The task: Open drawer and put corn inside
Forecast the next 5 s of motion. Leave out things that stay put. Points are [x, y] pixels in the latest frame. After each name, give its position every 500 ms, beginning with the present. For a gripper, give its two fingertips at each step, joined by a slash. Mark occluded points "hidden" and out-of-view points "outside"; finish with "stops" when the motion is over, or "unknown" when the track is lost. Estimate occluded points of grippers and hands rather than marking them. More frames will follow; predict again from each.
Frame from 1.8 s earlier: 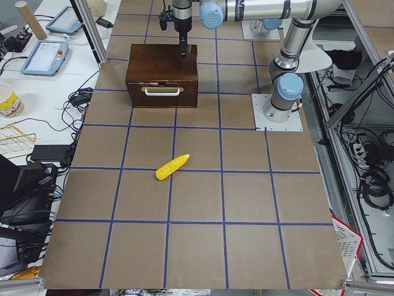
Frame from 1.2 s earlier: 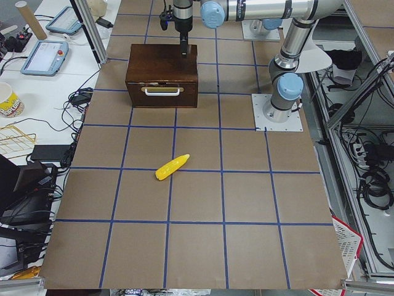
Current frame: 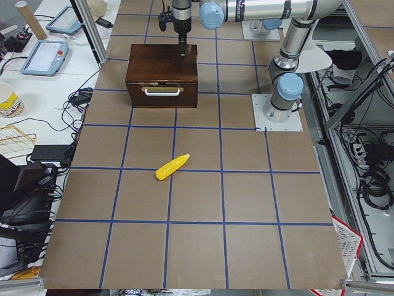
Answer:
robot's left gripper: [183, 59]/[184, 47] [183, 60]/[184, 48] [184, 60]/[184, 48] [181, 63]/[181, 50] [173, 74]/[173, 59] [165, 92]/[167, 75] [159, 101]/[161, 84] [157, 104]/[160, 87] [159, 106]/[161, 89] [161, 110]/[162, 93] [164, 110]/[163, 92]

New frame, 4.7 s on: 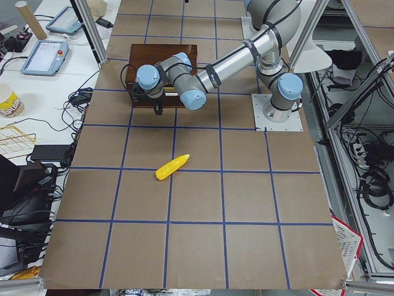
wooden drawer with white handle: [162, 85] [162, 85] [162, 85] [162, 85] [162, 85] [162, 86] [162, 86] [162, 87] [162, 89] [161, 92] [161, 93]
robot's left gripper: [162, 110]/[162, 93] [164, 109]/[164, 92] [165, 109]/[164, 92] [166, 109]/[165, 92] [167, 110]/[166, 93] [167, 111]/[166, 94] [167, 113]/[166, 96] [166, 116]/[165, 99] [166, 118]/[165, 101] [166, 120]/[164, 102] [165, 122]/[164, 105]

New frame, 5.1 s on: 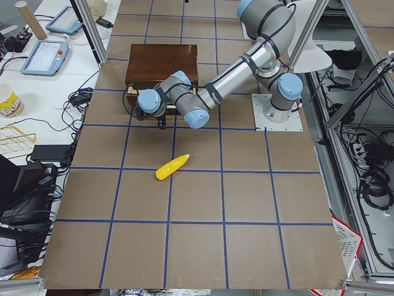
wooden drawer with white handle: [161, 94] [161, 96] [161, 98] [161, 100] stops
robot's left gripper: [165, 123]/[164, 106] [165, 127]/[164, 109] [165, 129]/[164, 111] [165, 131]/[164, 114] [164, 133]/[163, 116] [163, 136]/[162, 118] [164, 135]/[163, 117] [164, 148]/[160, 130] [164, 165]/[158, 148] [169, 171]/[160, 156] [174, 173]/[164, 159]

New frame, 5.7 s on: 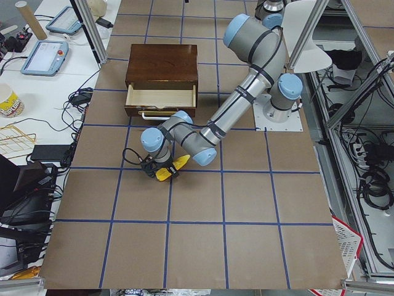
yellow corn cob: [172, 167] [169, 167] [160, 146] [153, 123] [154, 98] [155, 95] [156, 96] [157, 98] stops
robot's left gripper: [176, 176]/[167, 164] [170, 171]/[165, 166] [158, 159]/[155, 153] [150, 123]/[149, 118] [151, 98]/[151, 94] [154, 95]/[154, 91] [155, 98]/[155, 94] [154, 101]/[155, 97] [154, 103]/[155, 94] [154, 98]/[156, 83] [153, 72]/[157, 58]

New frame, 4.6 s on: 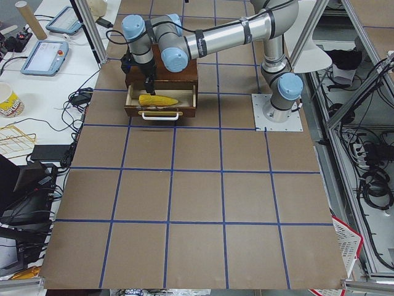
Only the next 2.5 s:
robot's left gripper: [154, 95]/[156, 81] [154, 67]/[158, 54] [165, 49]/[170, 37] [176, 50]/[180, 38] [186, 53]/[189, 40] [192, 55]/[193, 42]

